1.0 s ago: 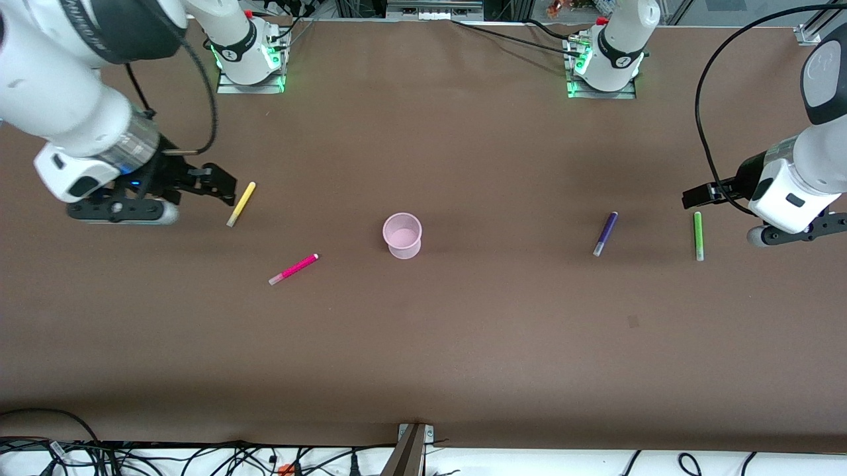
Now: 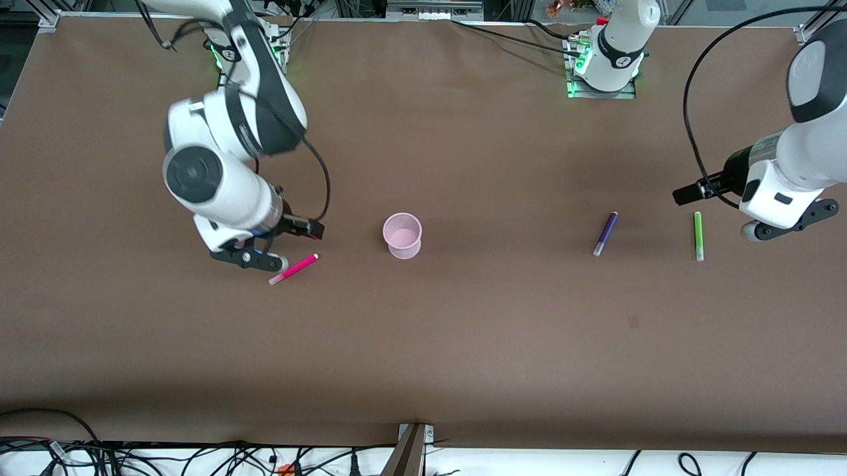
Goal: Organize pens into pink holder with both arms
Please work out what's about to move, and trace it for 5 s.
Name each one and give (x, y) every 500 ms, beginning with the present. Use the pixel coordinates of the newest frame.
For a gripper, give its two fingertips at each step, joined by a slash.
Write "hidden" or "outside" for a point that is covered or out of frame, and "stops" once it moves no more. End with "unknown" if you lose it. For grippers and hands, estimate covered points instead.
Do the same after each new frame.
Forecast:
pink pen: (294, 268) (294, 268) (294, 269) (294, 274) (294, 279) (336, 257) (387, 229) (405, 227) stops
purple pen: (605, 234) (605, 234) (605, 234) (605, 234) (605, 234) (605, 234) (605, 234) (601, 234) (605, 236) (576, 228) (539, 217)
robot's left gripper: (676, 197)/(719, 180) (644, 229)/(657, 190) (637, 240)/(624, 204) (632, 237)/(614, 206) (623, 234)/(605, 205) (617, 240)/(598, 212) (612, 239)/(599, 221) (608, 235)/(604, 229) (613, 237)/(609, 232) (610, 233)/(606, 227) (555, 224)/(553, 217)
robot's right gripper: (272, 226)/(312, 235) (274, 248)/(305, 264) (290, 250)/(313, 267) (301, 252)/(317, 265) (311, 256)/(316, 260) (336, 232)/(341, 236) (399, 204)/(403, 210) (430, 193)/(434, 198) (420, 200)/(429, 215) (356, 219)/(384, 239) (239, 221)/(281, 226)

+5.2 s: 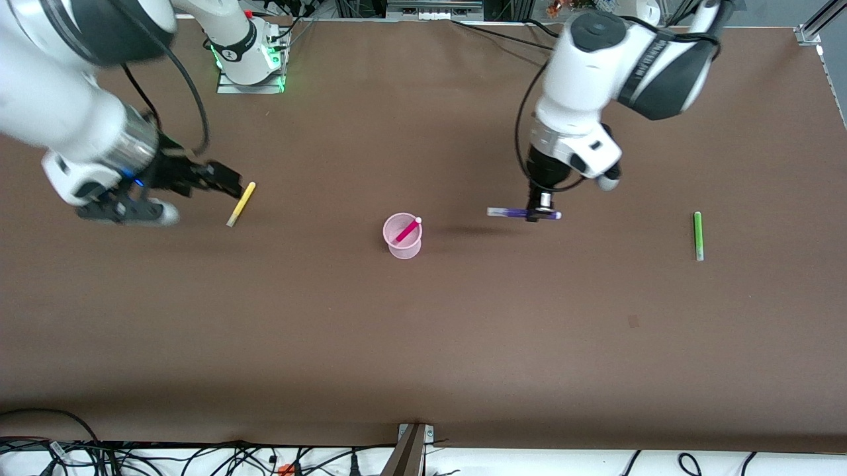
purple pen: (524, 213) (460, 218) (434, 233) (419, 230) (414, 233) stops
robot's left gripper: (528, 220)/(527, 213) (455, 222)/(459, 217) (437, 246)/(441, 241) (420, 236)/(425, 231) (419, 242)/(424, 238) (410, 246)/(426, 231) (421, 252)/(444, 227) (508, 241)/(538, 210) (628, 215)/(673, 197) (686, 201)/(734, 200) (681, 197)/(729, 200)
robot's right gripper: (191, 192)/(238, 194) (119, 140)/(170, 135) (112, 152)/(165, 149) (93, 155)/(146, 154) (100, 157)/(152, 156) (100, 156)/(153, 155) (101, 156)/(154, 155) (107, 156)/(160, 154) stops

